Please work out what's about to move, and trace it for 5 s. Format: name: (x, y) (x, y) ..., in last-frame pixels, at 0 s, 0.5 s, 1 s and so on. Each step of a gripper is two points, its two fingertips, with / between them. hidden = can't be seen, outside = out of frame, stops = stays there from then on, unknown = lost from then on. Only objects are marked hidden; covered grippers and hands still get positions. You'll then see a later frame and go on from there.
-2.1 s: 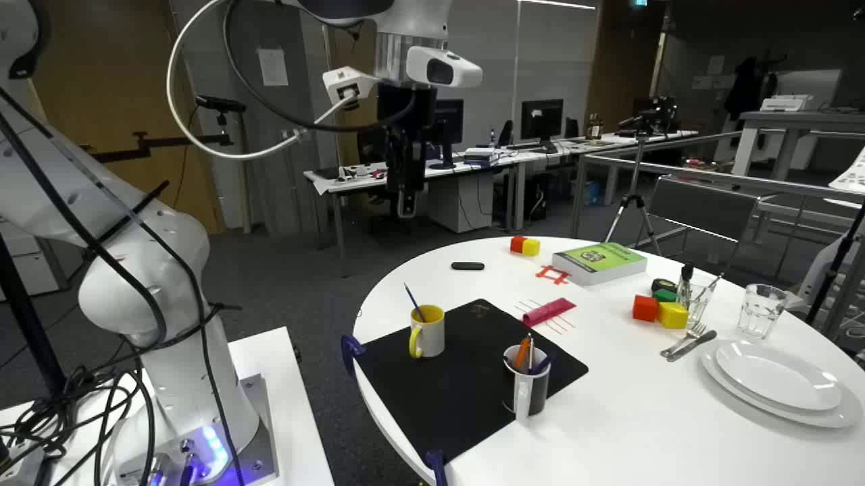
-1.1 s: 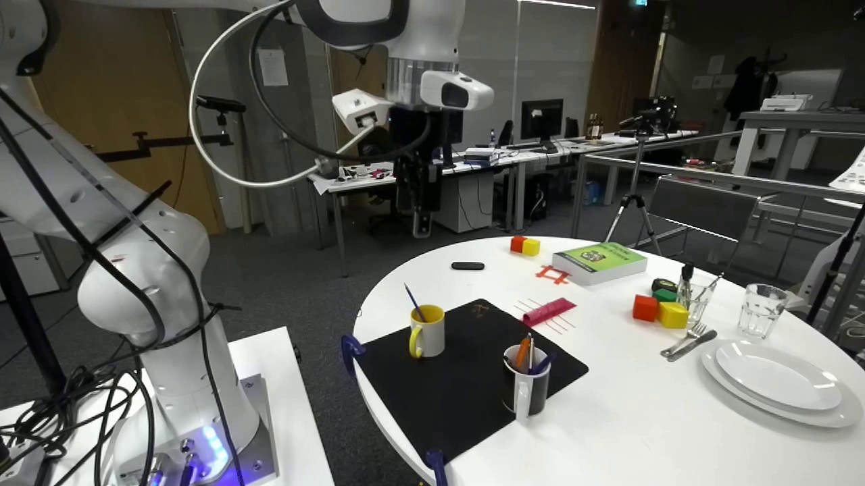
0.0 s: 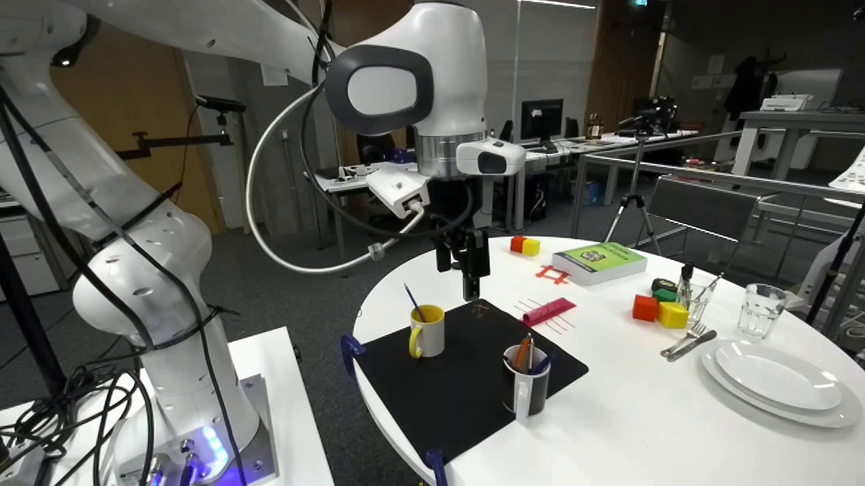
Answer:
gripper: (474, 300)/(447, 273) (479, 311)/(452, 283) (508, 332)/(478, 304) (512, 335)/(482, 309) (513, 336)/(486, 310) (514, 340)/(488, 315) (519, 354)/(490, 332) (517, 355)/(488, 333) (519, 360)/(489, 340) (519, 363)/(489, 342) (519, 358)/(493, 334)

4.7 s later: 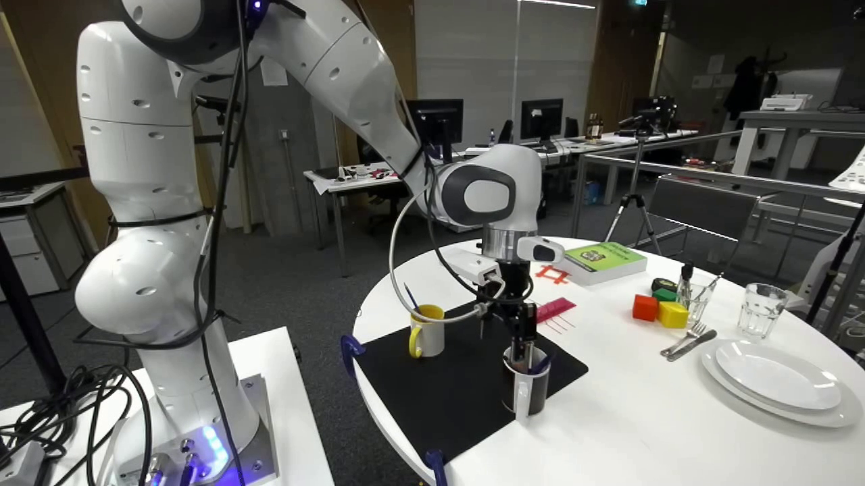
gripper: (518, 362)/(489, 341) (519, 355)/(495, 330) (531, 357)/(507, 331) (533, 363)/(506, 337) (529, 364)/(503, 338) (526, 365)/(499, 339) (526, 368)/(498, 343) (523, 371)/(497, 347) (515, 372)/(505, 362) (513, 369)/(508, 365) (517, 367)/(512, 363)

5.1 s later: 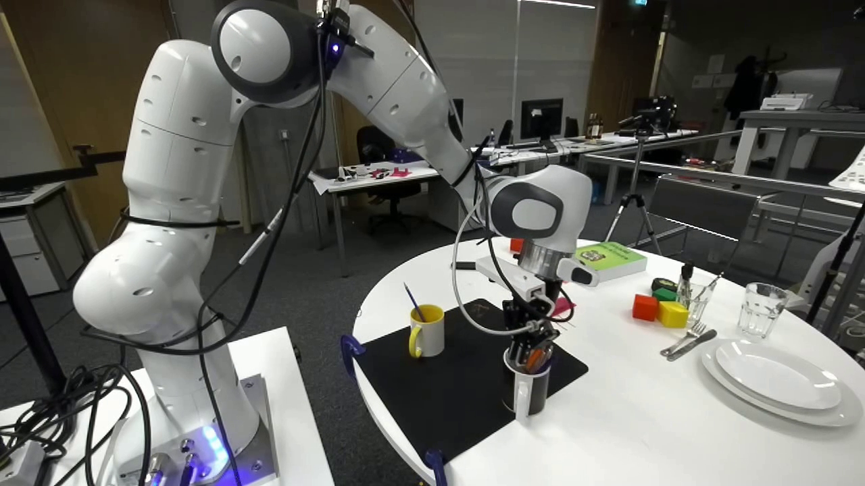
grey pen with black tip: (523, 374) (531, 361) (530, 340) (517, 314) (496, 289) (469, 277) (455, 279) (452, 279) (442, 281) (432, 287) (423, 294)
gripper: (520, 366)/(515, 361) (529, 353)/(523, 349) (526, 330)/(520, 326) (512, 303)/(506, 300) (492, 275)/(486, 273) (462, 265)/(457, 263) (452, 266)/(447, 264) (450, 268)/(445, 266) (440, 269)/(435, 266) (430, 276)/(426, 274) (422, 281)/(417, 279)

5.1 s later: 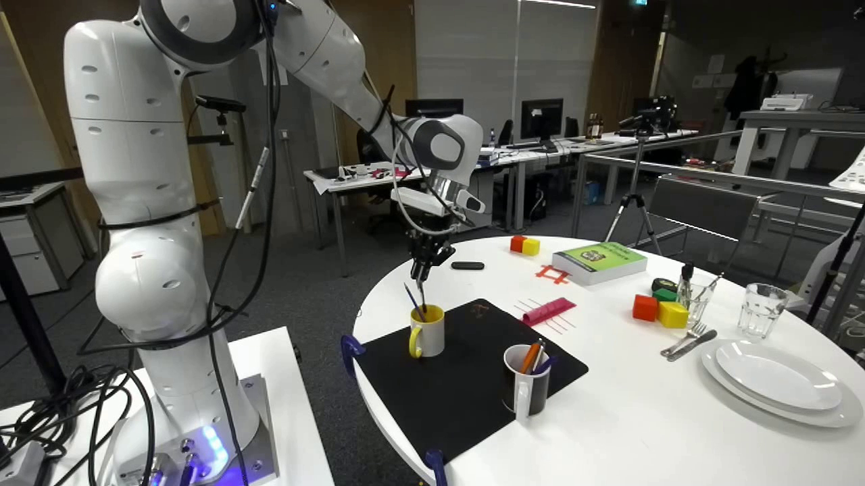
grey pen with black tip: (422, 294) (419, 306) (421, 319) (423, 328) stops
gripper: (421, 282)/(417, 280) (420, 295)/(415, 293) (424, 304)/(413, 298) (438, 301)/(410, 288) (454, 294)/(425, 280) (485, 299)/(455, 285) (516, 307)/(482, 295) (523, 317)/(489, 305) (518, 326)/(484, 312) (517, 328)/(484, 313) (522, 328)/(495, 308)

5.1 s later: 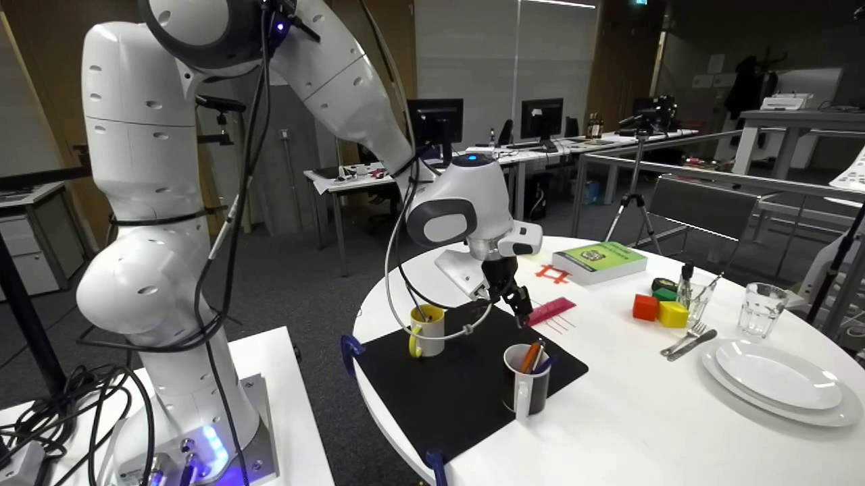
gripper: (523, 325)/(498, 304) (538, 325)/(512, 303) (537, 335)/(511, 312) (542, 341)/(512, 320) (541, 347)/(509, 329) (540, 349)/(507, 332) (546, 344)/(512, 328) (544, 341)/(510, 327) (541, 339)/(507, 326) (538, 339)/(504, 326) (535, 331)/(501, 319)

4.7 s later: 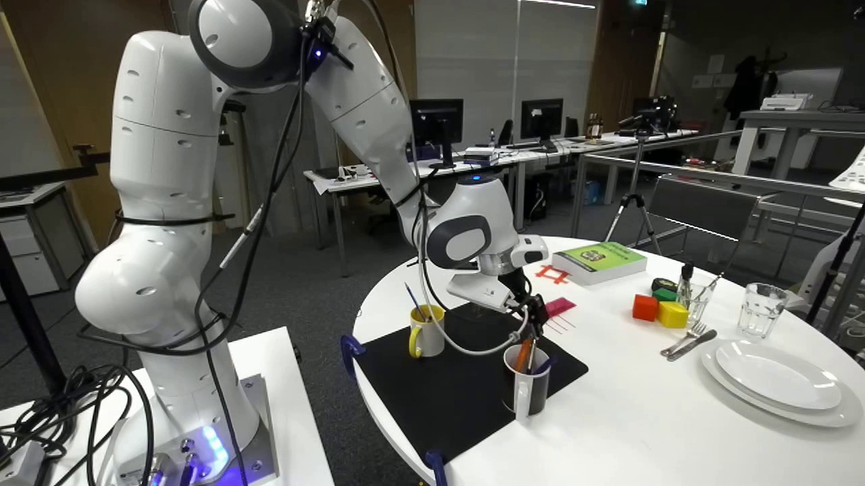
gripper: (538, 336)/(504, 323) (532, 332)/(498, 320) (530, 335)/(495, 323) (528, 337)/(494, 325) (528, 339)/(494, 327) (531, 342)/(497, 329) (535, 345)/(501, 333) (534, 344)/(508, 335) (528, 341)/(521, 339) stops

